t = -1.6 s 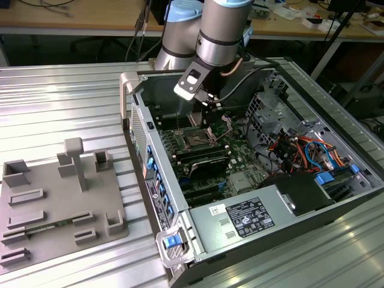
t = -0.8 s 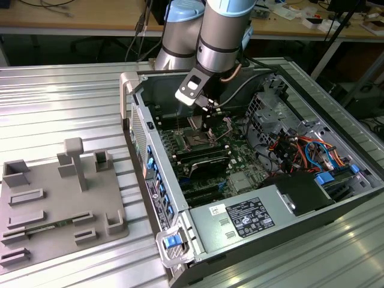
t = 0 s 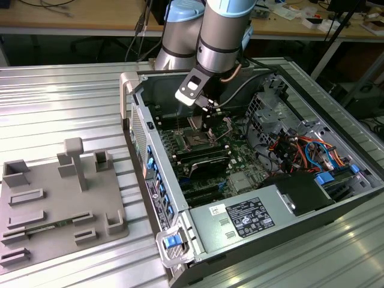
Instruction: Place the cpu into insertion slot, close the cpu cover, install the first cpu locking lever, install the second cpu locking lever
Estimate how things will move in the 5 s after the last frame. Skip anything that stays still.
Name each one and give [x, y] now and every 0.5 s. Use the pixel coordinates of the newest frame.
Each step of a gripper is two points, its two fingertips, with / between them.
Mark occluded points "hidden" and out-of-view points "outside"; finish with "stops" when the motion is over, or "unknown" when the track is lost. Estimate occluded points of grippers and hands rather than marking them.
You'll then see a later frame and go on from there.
silver square CPU: [198, 122] [198, 124] [198, 126] [198, 128] [199, 130] [199, 131] [199, 131] [199, 132] stops
gripper: [206, 127]/[199, 114] [206, 127]/[199, 115] [205, 129]/[198, 116] [205, 132]/[199, 120] [205, 134]/[199, 122] [206, 135]/[199, 123] [206, 136]/[199, 123] [206, 136]/[199, 123] [205, 137]/[198, 125] stops

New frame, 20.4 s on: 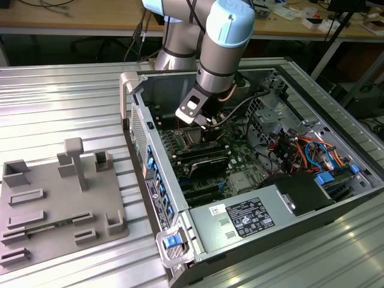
gripper: [205, 139]/[197, 124] [204, 134]/[200, 127] [202, 130]/[202, 130] [202, 130]/[201, 130] [201, 130]/[201, 130] [202, 130]/[202, 129] [203, 128]/[203, 128] [206, 127]/[206, 127] stops

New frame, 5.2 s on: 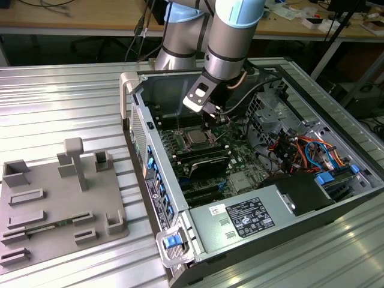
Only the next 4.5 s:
gripper: [207, 125]/[207, 125] [212, 124]/[212, 124] [213, 120]/[213, 120] [218, 118]/[218, 118] [224, 116]/[224, 116] [229, 114]/[229, 114] [237, 112]/[237, 112] [237, 115]/[237, 115] [236, 117]/[236, 117] [233, 118]/[233, 118]

